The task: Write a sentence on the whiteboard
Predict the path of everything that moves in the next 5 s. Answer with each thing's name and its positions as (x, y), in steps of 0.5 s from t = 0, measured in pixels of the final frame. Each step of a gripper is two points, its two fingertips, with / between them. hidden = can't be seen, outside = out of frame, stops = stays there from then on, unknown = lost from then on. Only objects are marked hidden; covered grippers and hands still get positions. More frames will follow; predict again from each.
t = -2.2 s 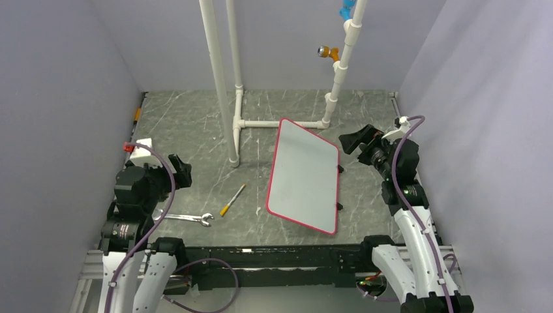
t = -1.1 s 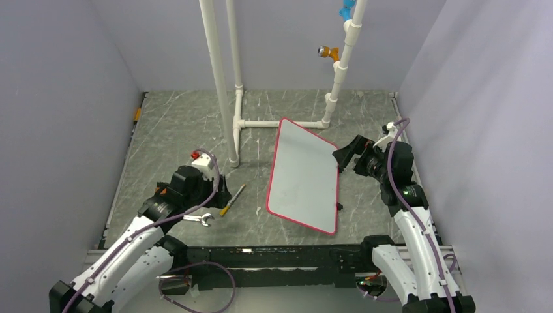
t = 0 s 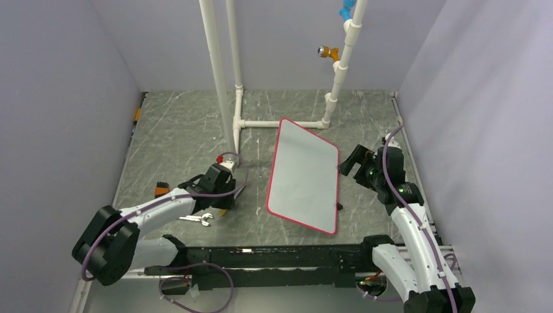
white marker pen: (235, 198) (237, 194) (234, 166) (259, 166) (275, 166) (278, 166) (278, 167) (281, 170) stops
yellow marker cap: (224, 211) (229, 211) (224, 184) hidden hidden hidden hidden (262, 174) stops
robot's left gripper: (228, 203)/(234, 204) (234, 203)/(234, 203) (231, 174)/(231, 174) (257, 167)/(257, 167) (267, 175)/(267, 175) (266, 173)/(266, 173) (263, 167)/(266, 178) (245, 162)/(254, 188) (248, 166)/(254, 183) (252, 166)/(257, 181) (259, 172)/(261, 180)
robot's right gripper: (341, 166)/(362, 177) (337, 166)/(359, 175) (316, 154)/(331, 155) (279, 168)/(288, 162) (270, 168)/(275, 165) (269, 171)/(272, 168) (270, 172)/(271, 171) stops

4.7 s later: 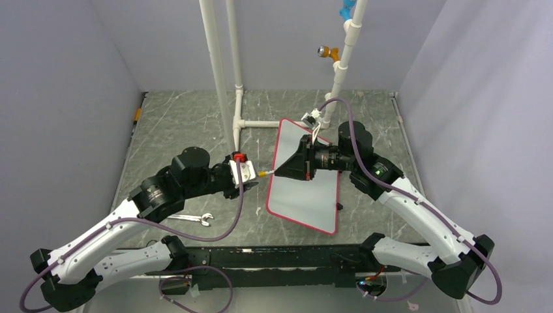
white marker pen: (283, 170) (280, 171) (279, 173) (279, 175) (279, 176) (279, 176) (281, 174) (297, 171) (316, 168) (335, 164) (338, 163)
robot's left gripper: (254, 168)/(258, 182) (262, 176)/(262, 179) (262, 178)/(263, 180) (261, 179)/(261, 181) (258, 180)/(259, 182) (260, 179)/(260, 180) (265, 178)/(265, 178) (263, 175)/(263, 176) (253, 173)/(253, 173) (232, 198)/(232, 198) (222, 207)/(223, 207)
robot's right gripper: (275, 172)/(276, 171) (273, 173)/(274, 172) (269, 177)/(272, 174) (267, 178)/(269, 176) (266, 177)/(267, 176) (266, 176)/(267, 175) (273, 176)/(274, 175) (291, 171)/(292, 170) (309, 169)/(311, 168) (330, 162)/(332, 161) (333, 160)/(335, 160)

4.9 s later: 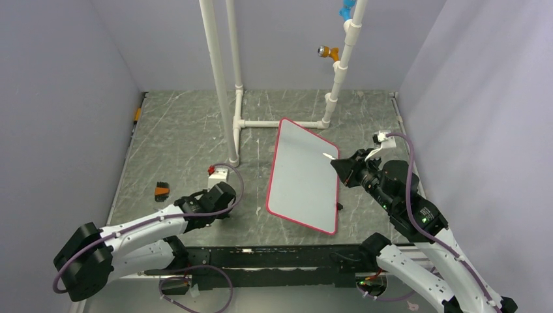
red-framed whiteboard: (304, 176) (304, 176) (304, 176) (304, 176) (304, 176) (304, 176) (303, 176) (296, 172) (288, 168) (283, 164) (281, 163)
white marker pen: (338, 163) (338, 163) (345, 149) (361, 126) (373, 118) (379, 118) (380, 119) (373, 119) (366, 120) (361, 122) (356, 125)
robot's left gripper: (223, 207)/(224, 207) (208, 206)/(226, 203) (202, 185)/(226, 183) (243, 174)/(263, 181) (315, 186)/(327, 193) (347, 200)/(351, 203) (348, 209)/(351, 211) (336, 214)/(338, 215) (313, 214)/(314, 216) (290, 212)/(292, 215) (283, 208)/(292, 223)
robot's right gripper: (333, 160)/(335, 160) (331, 162)/(333, 162) (337, 147)/(340, 147) (355, 122)/(358, 122) (369, 112)/(372, 112) (376, 113)/(379, 114) (375, 113)/(378, 114) (366, 116)/(369, 116) (360, 117)/(363, 117) (354, 119)/(357, 119) (350, 120)/(352, 120)

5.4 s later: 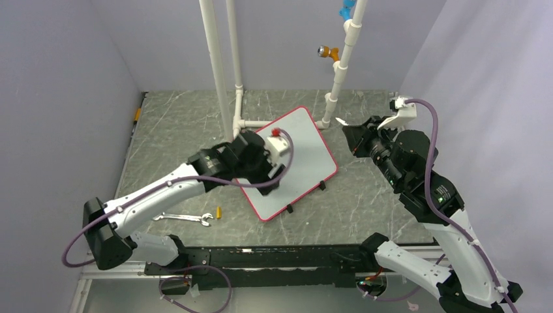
red-framed whiteboard: (281, 163) (281, 163) (281, 163) (282, 164) (287, 168) (291, 171) (294, 173) (295, 173) (293, 174) stops
white marker pen: (351, 130) (345, 139) (342, 146) (342, 147) (342, 147) (339, 148) (336, 148) (335, 153) (330, 164) (322, 171) (315, 174)
robot's left gripper: (266, 170)/(279, 186) (261, 137)/(276, 150) (258, 122)/(274, 133) (258, 136)/(273, 145) (266, 144)/(278, 151) (270, 150)/(277, 154) (276, 151)/(279, 152) (281, 150)/(283, 152) (279, 154)/(280, 155) stops
robot's right gripper: (345, 126)/(348, 126) (338, 134)/(341, 134) (335, 145)/(337, 145) (336, 145)/(339, 145) (336, 145)/(338, 145) (331, 146)/(333, 146) (330, 146)/(332, 146) (329, 149)/(331, 149) (323, 164)/(325, 163) (315, 171)/(316, 170) (309, 175)/(311, 174)

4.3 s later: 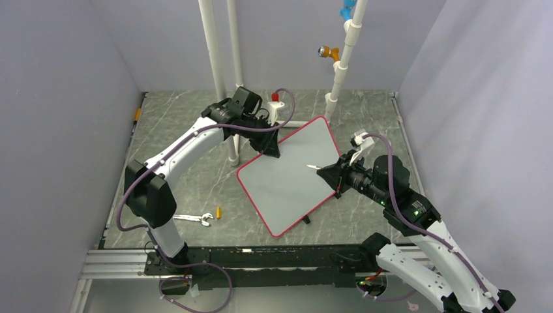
white marker pen: (325, 170) (318, 173) (310, 175) (291, 179) (279, 177) (276, 178) (273, 179) (274, 182) (276, 186) (275, 183) (274, 180)
robot's right gripper: (318, 170)/(320, 169) (311, 172)/(312, 170) (306, 175)/(308, 173) (283, 179)/(285, 178) (269, 174)/(271, 172) (266, 174)/(268, 173) (263, 175)/(265, 174) (260, 181)/(262, 179) (266, 187)/(268, 185) (271, 184)/(273, 183) (266, 177)/(268, 176)

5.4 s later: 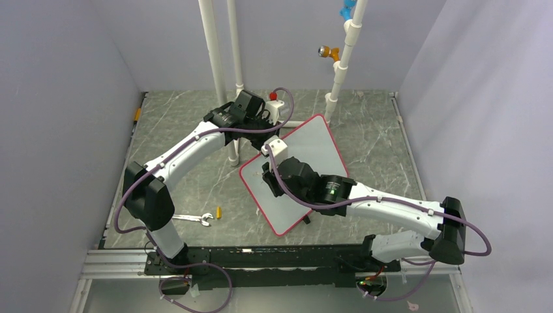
white marker pen: (272, 177) (271, 180) (272, 185) (277, 186) (281, 185) (278, 185) (276, 185) (278, 184) (280, 185) (285, 182) (286, 178)
robot's right gripper: (265, 176)/(267, 174) (260, 178)/(262, 176) (264, 186)/(266, 184) (269, 186)/(271, 185) (274, 183)/(277, 181) (269, 186)/(271, 184) (268, 185)/(270, 183) (271, 183)/(273, 181) (272, 186)/(274, 184) (277, 186)/(279, 185) (277, 175)/(280, 174)

